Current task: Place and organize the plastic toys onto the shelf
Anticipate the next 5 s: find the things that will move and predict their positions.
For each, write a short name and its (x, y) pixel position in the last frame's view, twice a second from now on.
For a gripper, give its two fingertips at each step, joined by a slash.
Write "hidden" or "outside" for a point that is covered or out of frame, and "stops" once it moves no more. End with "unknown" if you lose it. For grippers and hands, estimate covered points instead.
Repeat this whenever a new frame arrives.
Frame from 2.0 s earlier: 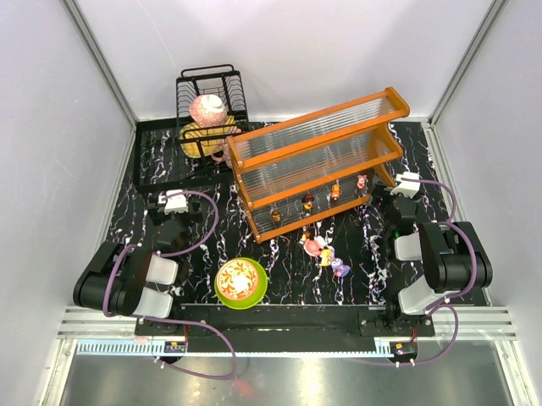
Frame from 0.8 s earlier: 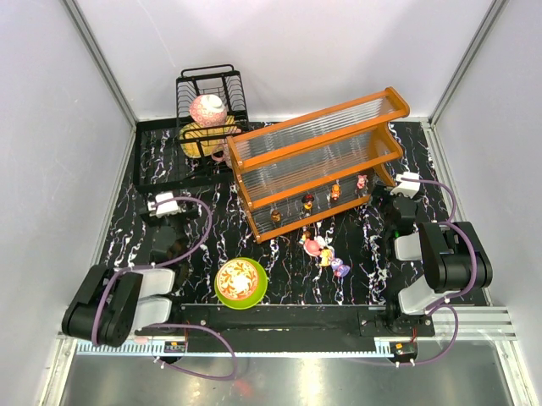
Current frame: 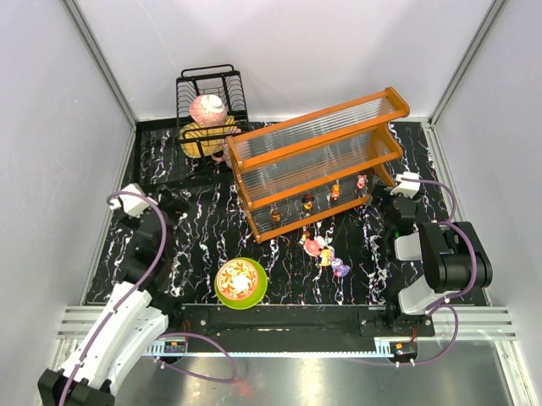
robot's left gripper: (150, 207)/(174, 189) (156, 222)/(178, 204) (163, 225)/(186, 208) (173, 228)/(196, 214) (193, 235)/(215, 225) (206, 247)/(230, 241) (214, 247)/(239, 242) (215, 248)/(239, 242) (217, 250)/(241, 245) (221, 250)/(245, 245) (229, 250)/(251, 249)
robot's right gripper: (378, 187)/(404, 192) (382, 185)/(409, 192) (391, 182)/(414, 197) (360, 207)/(380, 221) (340, 239)/(363, 250) (339, 244)/(358, 253) (339, 252)/(356, 260) (337, 259)/(352, 265) (332, 267)/(345, 273) (331, 272)/(340, 276) (333, 274)/(337, 275)

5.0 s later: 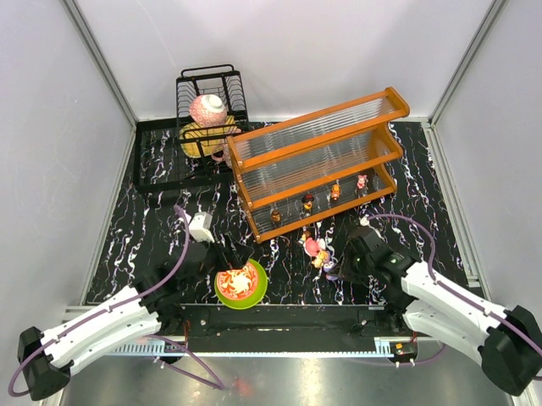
purple bunny toy: (331, 268) (313, 275) (300, 281) (307, 284) (309, 285) (309, 285) (309, 285) (309, 285) (309, 285) (310, 285) (310, 273)
robot's left gripper: (230, 250)/(252, 249) (247, 249)/(265, 249) (249, 249)/(266, 250) (249, 251)/(267, 251) (244, 251)/(263, 251) (236, 254)/(255, 253) stops
robot's right gripper: (333, 274)/(337, 276) (325, 275)/(329, 275) (305, 285)/(310, 285) (305, 286)/(322, 289) (291, 279)/(313, 276) (297, 268)/(312, 263) (296, 274)/(305, 270) (298, 281)/(311, 275) (301, 285)/(315, 280) (303, 285)/(313, 281) (303, 276)/(313, 272)

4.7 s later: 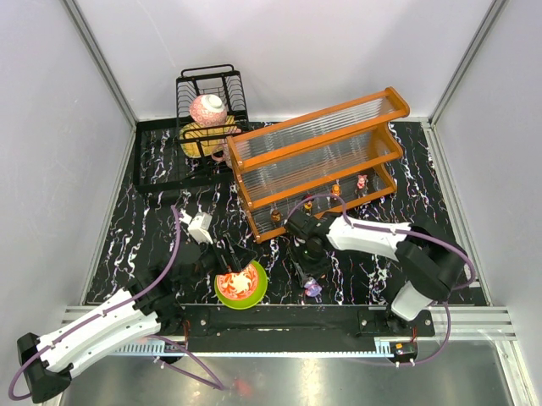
purple bunny toy: (310, 285) (309, 261) (307, 226) (299, 199) (286, 188) (278, 184) (274, 181) (273, 179) stops
robot's left gripper: (236, 254)/(255, 253) (235, 253)/(254, 252) (233, 254)/(253, 252) (232, 254)/(253, 252) (231, 252)/(251, 251) (225, 252)/(246, 251) stops
robot's right gripper: (303, 284)/(313, 280) (303, 258)/(312, 254) (304, 222)/(313, 218) (290, 200)/(300, 194) (279, 191)/(288, 185) (269, 184)/(279, 178) (266, 183)/(276, 178) (265, 182)/(275, 177) (268, 179)/(277, 175) stops

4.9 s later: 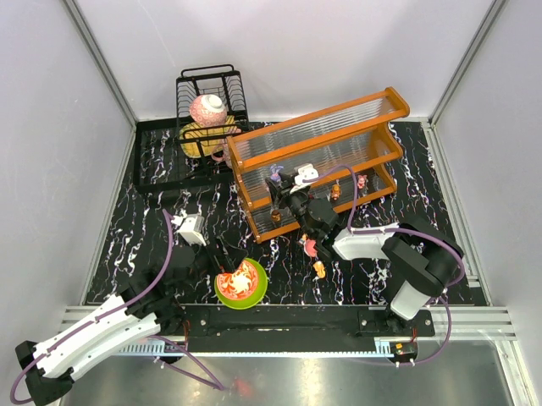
yellow-orange toy figure: (319, 270) (319, 270) (319, 270) (319, 270) (319, 270) (319, 270) (319, 270) (319, 270) (318, 270) (316, 262) (308, 268)
robot's left gripper: (224, 251)/(246, 251) (224, 251)/(246, 251) (224, 251)/(246, 251) (223, 252)/(245, 252) (210, 249)/(233, 247) (205, 250)/(228, 247) (204, 250)/(227, 245) (206, 251)/(228, 247) (206, 252)/(229, 248) (209, 250)/(231, 247) (221, 243)/(240, 245)
robot's right gripper: (269, 177)/(279, 173) (269, 179)/(281, 174) (266, 180)/(284, 173) (263, 183)/(288, 172) (287, 197)/(311, 185) (308, 232)/(332, 234) (317, 262)/(333, 265) (319, 269)/(328, 270) (319, 271)/(323, 272) (318, 262)/(321, 263) (309, 273)/(312, 272)

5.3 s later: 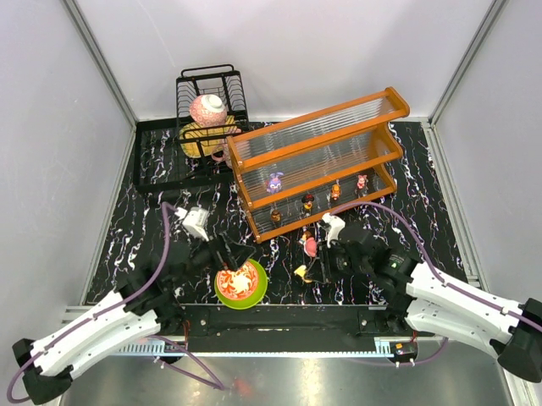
yellow-orange toy figure: (303, 274) (291, 266) (281, 271) (279, 267) (279, 266) (279, 266) (276, 263) (270, 257) stops
robot's left gripper: (234, 244)/(254, 248) (260, 249)/(275, 253) (269, 247)/(283, 250) (270, 251)/(284, 254) (275, 253)/(283, 255) (277, 254)/(282, 255) (275, 257)/(279, 258) (265, 245)/(268, 246) (266, 243)/(268, 245) stops
robot's right gripper: (307, 276)/(309, 274) (295, 267)/(297, 265) (284, 273)/(286, 271) (282, 266)/(285, 264) (281, 264)/(284, 262) (282, 264)/(284, 262) (277, 262)/(288, 253) (276, 259)/(284, 254) (273, 255)/(275, 254) (270, 251)/(270, 251) (270, 251)/(270, 251)

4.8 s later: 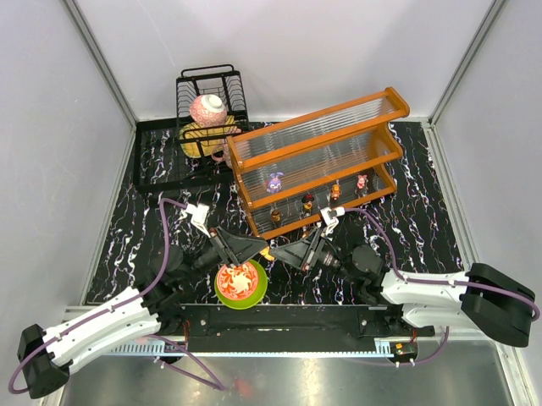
yellow-orange toy figure: (267, 253) (273, 253) (285, 259) (294, 258) (292, 266) (290, 269) (288, 272) stops
robot's left gripper: (265, 241)/(267, 242) (255, 241)/(265, 247) (241, 233)/(257, 248) (252, 249)/(268, 267) (264, 260)/(280, 283) (266, 258)/(279, 281) (272, 258)/(284, 279) (279, 262)/(286, 274) stops
robot's right gripper: (270, 251)/(269, 251) (276, 252)/(278, 252) (288, 257)/(293, 258) (295, 254)/(301, 256) (293, 261)/(299, 263) (291, 266)/(297, 267) (288, 268)/(293, 270) (288, 269)/(293, 271) (287, 270)/(292, 272) (286, 269)/(293, 273) (292, 255)/(303, 258)

